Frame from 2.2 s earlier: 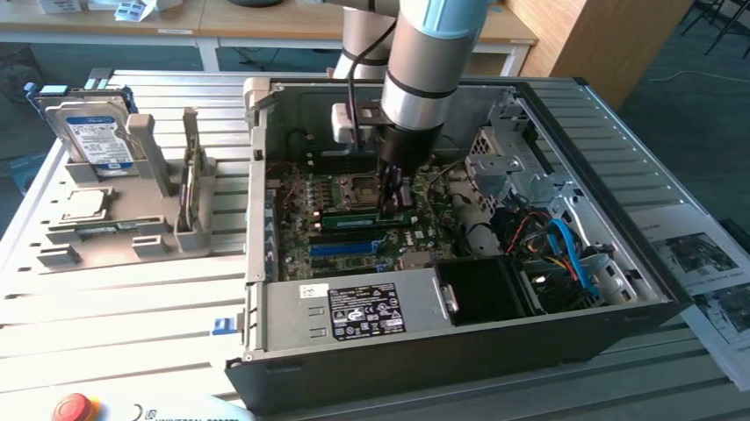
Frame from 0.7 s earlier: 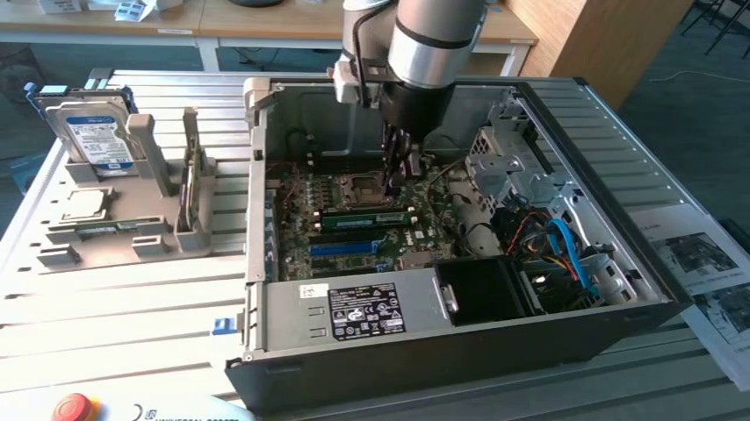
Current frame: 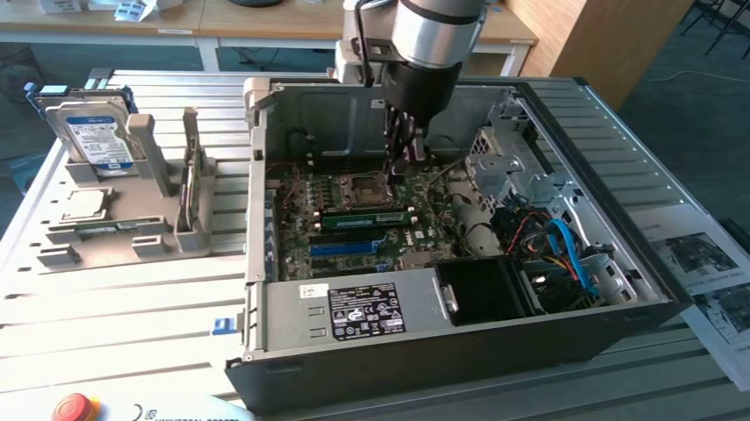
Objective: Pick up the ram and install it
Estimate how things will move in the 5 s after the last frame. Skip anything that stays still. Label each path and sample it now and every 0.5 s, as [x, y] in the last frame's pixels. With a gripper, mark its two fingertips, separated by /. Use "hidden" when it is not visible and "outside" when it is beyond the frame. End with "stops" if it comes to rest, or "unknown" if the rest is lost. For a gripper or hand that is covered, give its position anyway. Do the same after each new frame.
gripper: [390, 175]/[392, 183] [392, 167]/[394, 175] [393, 159]/[396, 168] [394, 156]/[396, 164] [394, 156]/[396, 164] [394, 156]/[396, 164] [394, 156]/[396, 164] [395, 160]/[395, 160] stops

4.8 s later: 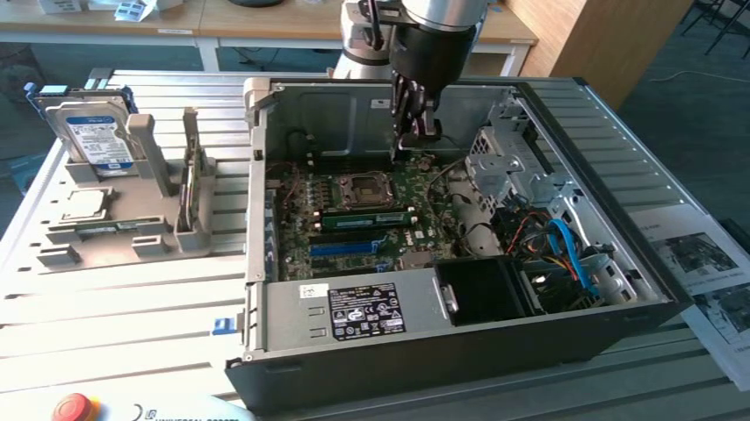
gripper: [399, 160]/[399, 160] [405, 159]/[405, 160] [411, 159]/[411, 159] [414, 159]/[414, 159] [414, 159]/[414, 160] [414, 162]/[414, 162] [413, 166]/[413, 166] [411, 171]/[411, 171] [410, 176]/[410, 176] [409, 180]/[409, 181] [408, 185]/[408, 185]

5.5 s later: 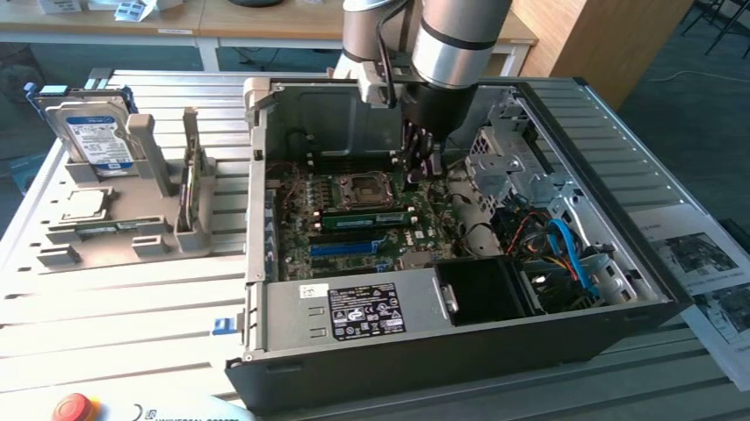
gripper: [407, 189]/[407, 190] [406, 193]/[406, 193] [405, 197]/[406, 197] [405, 200]/[405, 201] [404, 204]/[404, 204] [403, 207]/[403, 207] stops

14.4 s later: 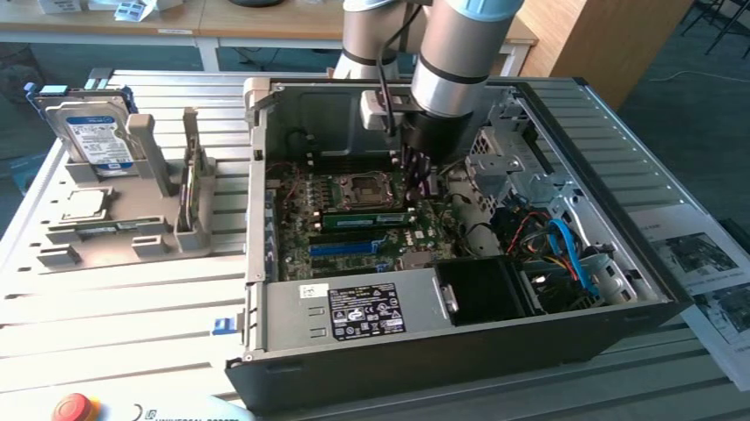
gripper: [406, 206]/[406, 206] [402, 206]/[402, 206] [396, 206]/[396, 207] [390, 207]/[390, 207] [385, 207]/[385, 208] [379, 208]/[379, 208] [373, 208]/[373, 208] [366, 209]/[366, 209] stops

